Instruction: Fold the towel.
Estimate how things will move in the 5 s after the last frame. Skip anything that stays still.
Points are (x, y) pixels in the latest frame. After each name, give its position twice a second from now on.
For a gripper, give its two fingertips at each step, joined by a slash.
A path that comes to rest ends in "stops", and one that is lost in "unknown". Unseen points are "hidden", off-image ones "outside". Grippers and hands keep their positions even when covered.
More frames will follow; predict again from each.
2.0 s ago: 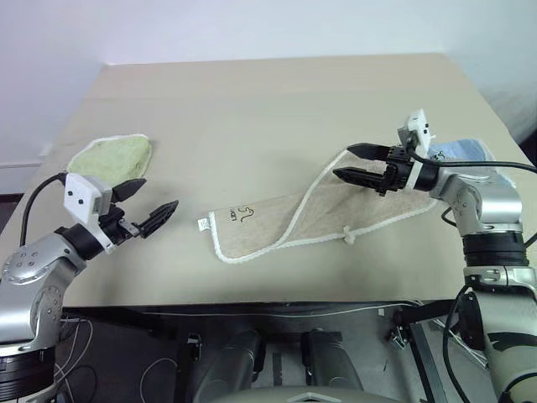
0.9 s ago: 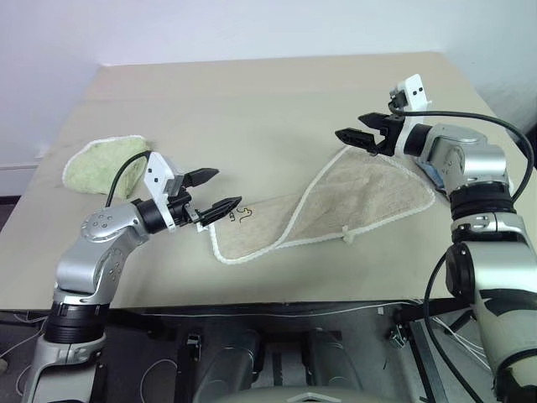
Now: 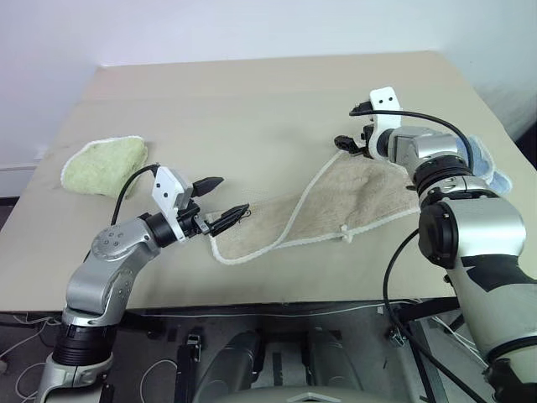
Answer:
beige towel with white trim: (329, 204) (329, 204) (329, 204) (329, 204) (329, 204) (329, 204) (330, 205) (336, 212) (345, 223) stops
left gripper: (223, 179)/(249, 205) (217, 182)/(243, 208) (227, 181)/(250, 206) (233, 178)/(256, 204) (235, 180)/(258, 206) (236, 181)/(258, 207) (236, 181)/(258, 207) (237, 180)/(258, 208) (242, 180)/(262, 208) stops
right gripper: (353, 112)/(335, 140) (369, 130)/(358, 158) (433, 128)/(402, 168) (439, 141)/(402, 182) (430, 151)/(395, 191) (422, 162)/(396, 198) (420, 181)/(408, 204) (436, 217)/(434, 220) (441, 240)/(437, 249) (442, 175)/(422, 208) (396, 162)/(373, 171)

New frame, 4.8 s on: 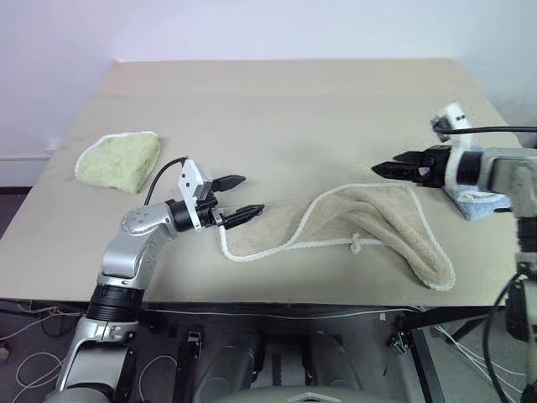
beige towel with white trim: (347, 227) (344, 226) (342, 225) (338, 224) (334, 223) (329, 204) (323, 172) (320, 148) stops
left gripper: (246, 178)/(264, 206) (246, 181)/(265, 210) (242, 183)/(263, 211) (238, 184)/(259, 211) (235, 187)/(256, 213) (240, 192)/(261, 219) (250, 196)/(270, 227) (246, 209)/(268, 235) (244, 208)/(264, 236) (244, 205)/(261, 236) (244, 212)/(257, 236)
right gripper: (394, 158)/(372, 169) (399, 168)/(375, 175) (403, 176)/(380, 185) (394, 183)/(384, 188) (385, 185)/(383, 187) (381, 134)/(380, 137) (379, 51)/(378, 55) (383, 15)/(382, 18) (378, 9)/(377, 13) (376, 17)/(375, 20) (376, 28)/(375, 31)

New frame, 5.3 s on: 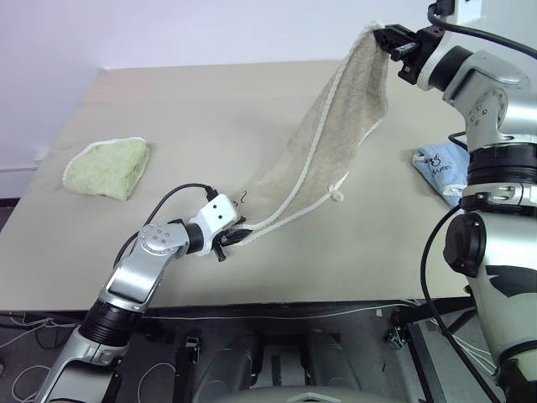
beige towel with white trim: (318, 145) (318, 147) (310, 146) (273, 124) (263, 78) (279, 97) (271, 159) (275, 210) (273, 226) (271, 224) (268, 222)
left gripper: (245, 219)/(253, 230) (252, 223)/(254, 225) (237, 191)/(239, 193) (149, 70)/(151, 73) (129, 40)/(132, 44) (152, 46)/(154, 50) (146, 133)/(148, 135) (147, 209)/(148, 212) (144, 241)/(146, 243) (147, 232)/(149, 233) (149, 222)/(151, 224)
right gripper: (375, 31)/(374, 34) (373, 36)/(372, 40) (376, 41)/(375, 44) (389, 36)/(389, 39) (399, 21)/(398, 24) (420, 59)/(420, 62) (414, 127)/(412, 130) (410, 176)/(408, 180) (400, 198)/(397, 203) (390, 190)/(386, 195) (380, 181)/(376, 186)

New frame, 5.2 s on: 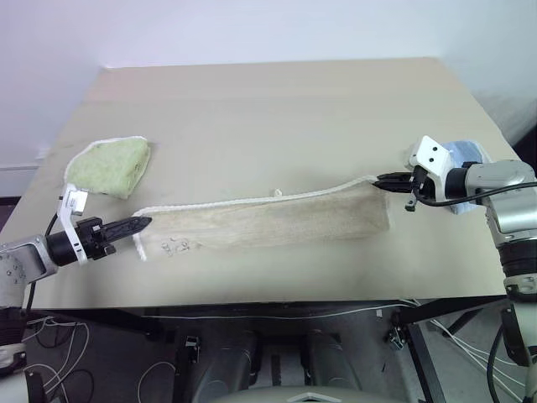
beige towel with white trim: (268, 221) (268, 223) (268, 224) (268, 224) (268, 224) (268, 224) (268, 224) (268, 224) (283, 223) (322, 224) (322, 224)
left gripper: (150, 218)/(152, 220) (157, 221)/(159, 223) (158, 214)/(165, 217) (122, 191)/(143, 203) (190, 179)/(207, 216) (219, 198)/(228, 233) (253, 204)/(258, 236) (258, 211)/(263, 242) (253, 209)/(259, 240) (250, 204)/(256, 232) (247, 205)/(254, 234)
right gripper: (376, 178)/(372, 183) (371, 181)/(367, 188) (367, 179)/(357, 196) (401, 154)/(383, 175) (390, 223)/(391, 226) (381, 228)/(389, 237) (375, 213)/(385, 233) (373, 218)/(381, 232) (395, 212)/(398, 217) (436, 215)/(438, 217) (414, 216)/(414, 222)

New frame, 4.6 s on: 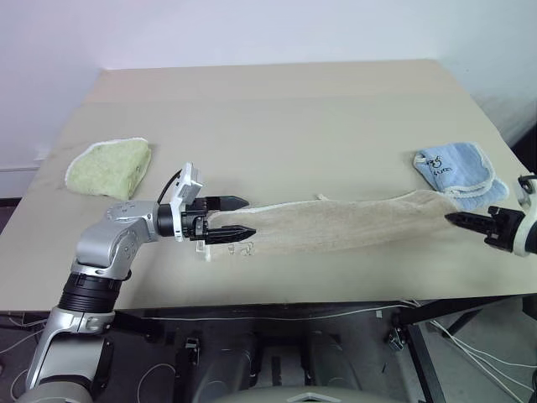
beige towel with white trim: (331, 224) (320, 224) (309, 223) (300, 224) stops
left gripper: (249, 203)/(256, 231) (247, 206)/(254, 234) (244, 208)/(252, 237) (240, 210)/(248, 240) (258, 142)/(274, 160) (320, 178)/(321, 181) (331, 221)/(331, 223) (341, 212)/(342, 215) (298, 175)/(301, 181) (211, 191)/(237, 204) (215, 233)/(202, 238)
right gripper: (445, 216)/(446, 218) (407, 217)/(405, 223) (369, 218)/(364, 227) (337, 225)/(333, 238) (348, 180)/(341, 191) (348, 180)/(348, 183) (341, 197)/(341, 200) (335, 200)/(335, 203) (338, 184)/(337, 186) (320, 171)/(313, 202) (307, 169)/(304, 203)

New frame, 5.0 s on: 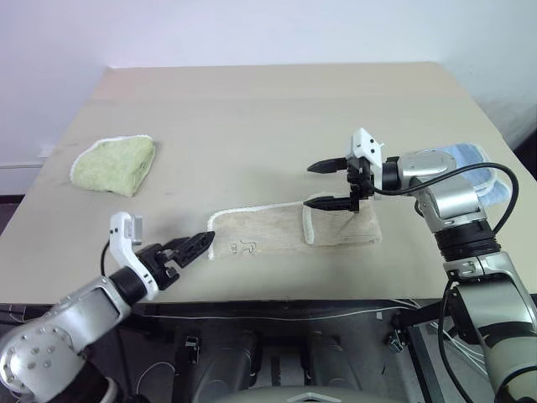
beige towel with white trim: (296, 227) (296, 227) (296, 227) (296, 227) (294, 228) (271, 225) (293, 223) (307, 223) (313, 222) (315, 225) (317, 227)
left gripper: (215, 233)/(202, 238) (224, 228)/(209, 245) (224, 236)/(209, 256) (227, 244)/(215, 260) (220, 243)/(218, 248) (193, 217)/(193, 220) (240, 193)/(240, 195) (300, 206)/(299, 208) (336, 219)/(336, 222) (352, 237)/(351, 239) (366, 250)/(362, 247)
right gripper: (307, 169)/(304, 203) (312, 172)/(313, 208) (318, 175)/(319, 212) (323, 176)/(323, 212) (326, 176)/(326, 212) (336, 171)/(334, 207) (345, 168)/(339, 204) (362, 162)/(351, 196) (371, 164)/(357, 197) (375, 167)/(359, 200) (376, 166)/(360, 200)

